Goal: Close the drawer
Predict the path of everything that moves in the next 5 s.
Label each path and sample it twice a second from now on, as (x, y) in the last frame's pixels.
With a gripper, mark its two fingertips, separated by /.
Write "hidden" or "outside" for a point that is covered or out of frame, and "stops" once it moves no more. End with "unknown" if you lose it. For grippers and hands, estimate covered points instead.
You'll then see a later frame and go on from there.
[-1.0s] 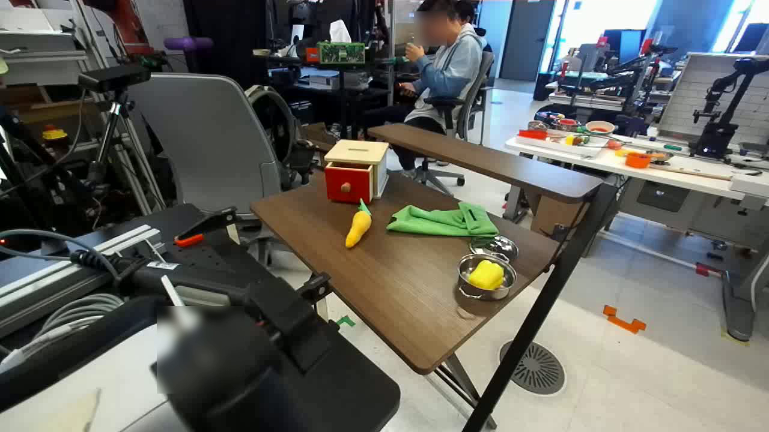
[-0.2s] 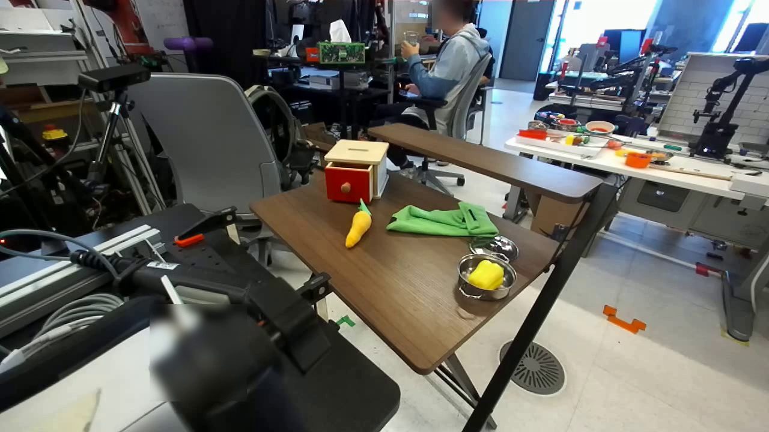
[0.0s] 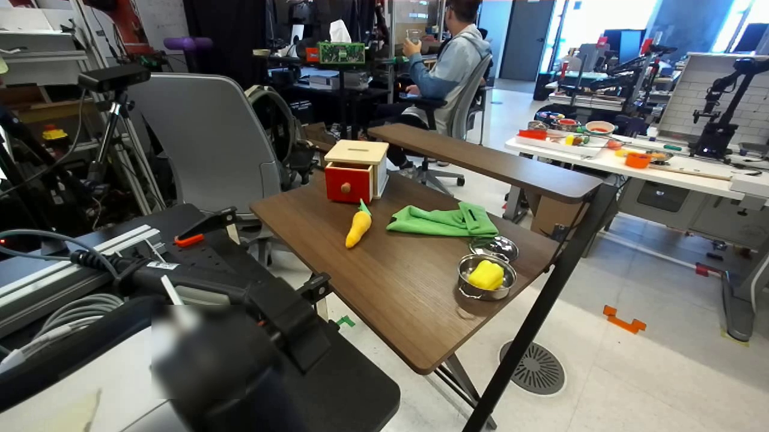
gripper: outside/(329, 14) (366, 97)/(325, 97) (339, 144)/(302, 138) (337, 188)/(301, 178) (357, 202)/(323, 193) (364, 205)/(330, 199) (367, 194)/(334, 191) (372, 190)/(339, 188) (372, 184)/(340, 183) (379, 181)/(348, 180) (381, 181)/(349, 179)

